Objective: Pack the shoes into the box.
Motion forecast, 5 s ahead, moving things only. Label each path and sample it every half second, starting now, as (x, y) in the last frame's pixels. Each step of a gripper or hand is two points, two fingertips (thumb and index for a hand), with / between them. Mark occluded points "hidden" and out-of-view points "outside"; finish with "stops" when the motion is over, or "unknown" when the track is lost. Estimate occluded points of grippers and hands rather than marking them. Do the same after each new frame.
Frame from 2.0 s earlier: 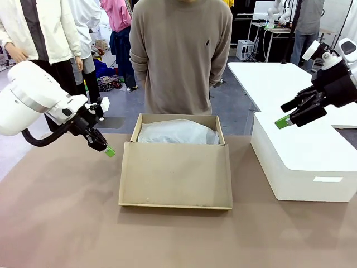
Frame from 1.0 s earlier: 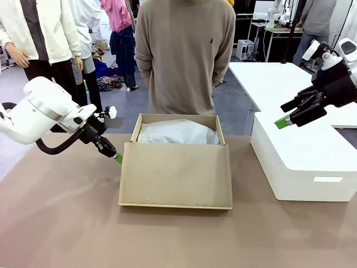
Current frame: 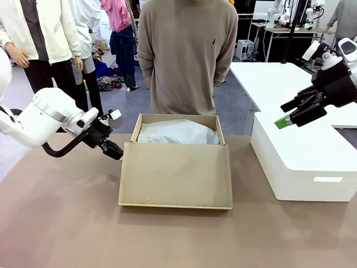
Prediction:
brown cardboard shoe box: (176, 160) (177, 154) (178, 147) (178, 145) (178, 142) stops
robot's left gripper: (131, 164)/(131, 164) (132, 161)/(132, 161) (133, 151)/(133, 150) (136, 130)/(136, 130) (145, 122)/(145, 122) (140, 122)/(140, 122) (138, 117)/(138, 117) (139, 119)/(139, 119) (139, 119)/(139, 119) (128, 123)/(128, 123) (96, 134)/(96, 134)

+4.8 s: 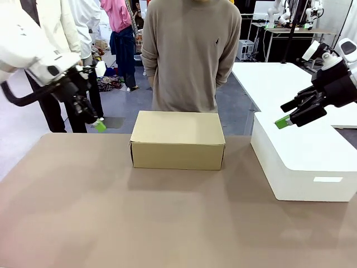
robot's left gripper: (105, 130)/(105, 130) (96, 135)/(96, 135) stops
robot's right gripper: (282, 111)/(277, 124) (279, 111)/(274, 123) (267, 106)/(265, 110) (228, 99)/(228, 99) (209, 103)/(209, 103) (208, 102)/(208, 102) (208, 102)/(208, 102) (196, 103)/(196, 103) (186, 113)/(186, 113) (182, 120)/(182, 121) (182, 127)/(182, 127)

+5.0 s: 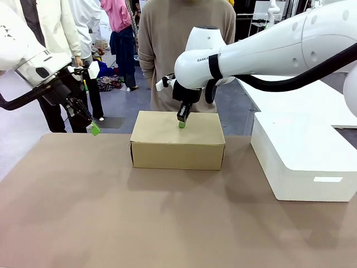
brown cardboard shoe box: (178, 141) (178, 141) (178, 141) (178, 141) (178, 141) (178, 141) (178, 141) (178, 141) (178, 141) (178, 141) (185, 135)
hand on the left: outside outside outside outside outside outside outside (145, 122)/(142, 126) (132, 113)/(128, 116) (128, 130)/(128, 138) (148, 115)/(141, 130)
hand on the right: outside outside outside outside outside outside outside (216, 125)/(219, 130) (224, 113)/(225, 117) (224, 122)/(227, 139) (220, 116)/(229, 130)
robot's right gripper: (182, 127)/(182, 127) (182, 127)/(181, 127) (182, 106)/(182, 106) (183, 104)/(183, 104) (184, 103)/(184, 103) (207, 93)/(207, 94) (246, 121)/(246, 121) (262, 145)/(262, 145) (262, 141)/(257, 147) (267, 130)/(254, 142) (268, 125)/(254, 139)

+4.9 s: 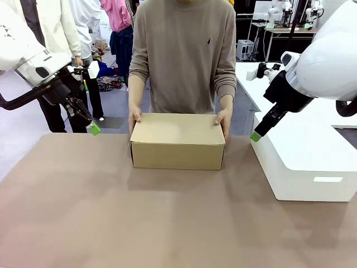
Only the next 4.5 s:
brown cardboard shoe box: (178, 141) (214, 108) (251, 75) (278, 66) (287, 88) (289, 98) stops
hand on the left: (139, 121)/(132, 136) (182, 91)/(181, 107) (225, 62)/(229, 79) (259, 56)/(266, 71) (273, 82)/(277, 92) (259, 82)/(259, 92) (203, 78)/(198, 90) (142, 109)/(143, 116) (144, 121)/(147, 124) (150, 124)/(152, 128)
hand on the right: (216, 123)/(225, 138) (235, 89)/(245, 98) (254, 55)/(264, 57) (270, 45)/(278, 44) (278, 65)/(285, 67) (275, 63)/(283, 68) (247, 77)/(250, 83) (221, 130)/(224, 133) (218, 133)/(219, 136) (214, 132)/(213, 135)

